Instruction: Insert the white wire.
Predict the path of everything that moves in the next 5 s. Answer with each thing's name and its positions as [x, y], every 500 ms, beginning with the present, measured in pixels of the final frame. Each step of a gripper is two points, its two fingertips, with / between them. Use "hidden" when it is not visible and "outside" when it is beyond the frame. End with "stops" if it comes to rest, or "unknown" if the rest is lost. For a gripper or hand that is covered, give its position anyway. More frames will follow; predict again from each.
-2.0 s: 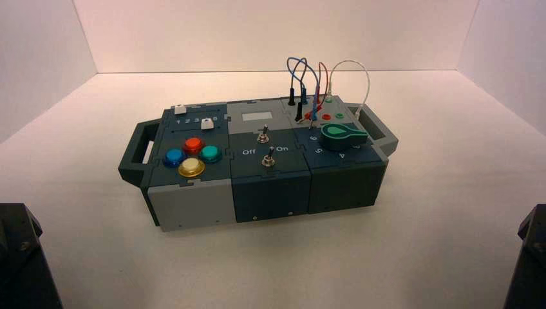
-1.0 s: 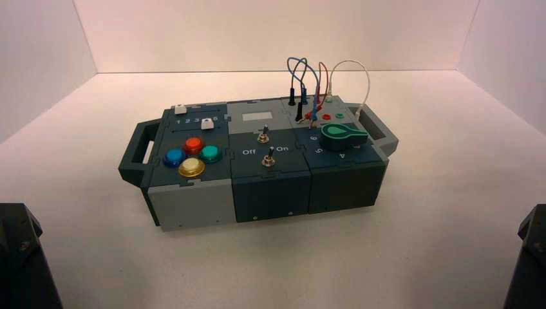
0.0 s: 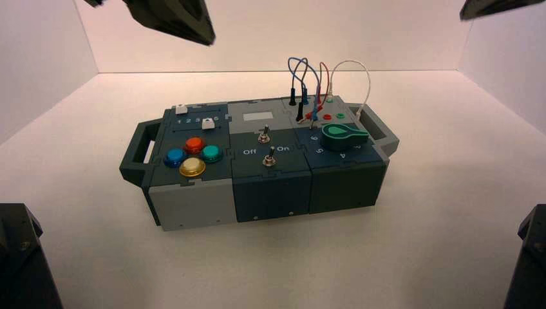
robot's left gripper: [206, 35]/[206, 35] [253, 67]/[253, 67] [279, 83]/[279, 83] [281, 81]/[281, 81] [281, 82]/[281, 82] [281, 82]/[281, 82] [285, 76]/[285, 76] [284, 80]/[284, 80] [287, 80]/[287, 80] stops
robot's right gripper: [484, 6]/[484, 6] [436, 56]/[449, 57] [377, 53]/[440, 66] [363, 78]/[425, 88] [342, 89]/[398, 96] [336, 100]/[387, 105] [333, 104]/[382, 108] [338, 105]/[384, 110] [341, 109]/[382, 113] [357, 110]/[364, 111] [358, 92]/[366, 93]

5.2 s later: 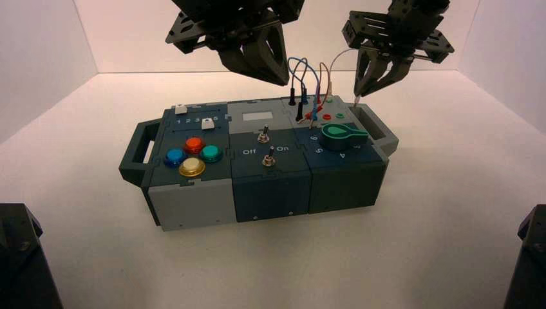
robot's right gripper: [359, 88]/[367, 89] [363, 82]/[370, 83] [362, 75]/[370, 76] [350, 83]/[358, 85] [348, 88]/[355, 89] [347, 90]/[355, 91] stops

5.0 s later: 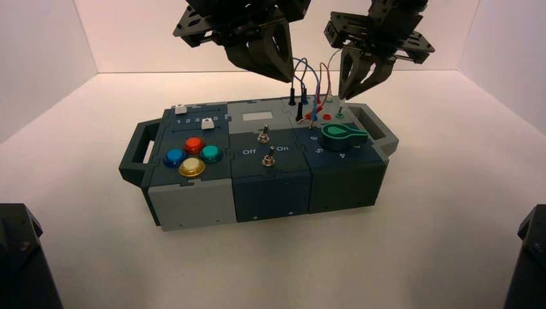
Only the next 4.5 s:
robot's right gripper: [343, 92]/[351, 93] [346, 93]/[354, 94] [346, 94]/[354, 94] [345, 93]/[353, 94] [342, 94]/[349, 95] [344, 94]/[352, 95] [344, 94]/[352, 95] [339, 106]/[346, 106] [332, 108]/[340, 109] [326, 96]/[353, 96]

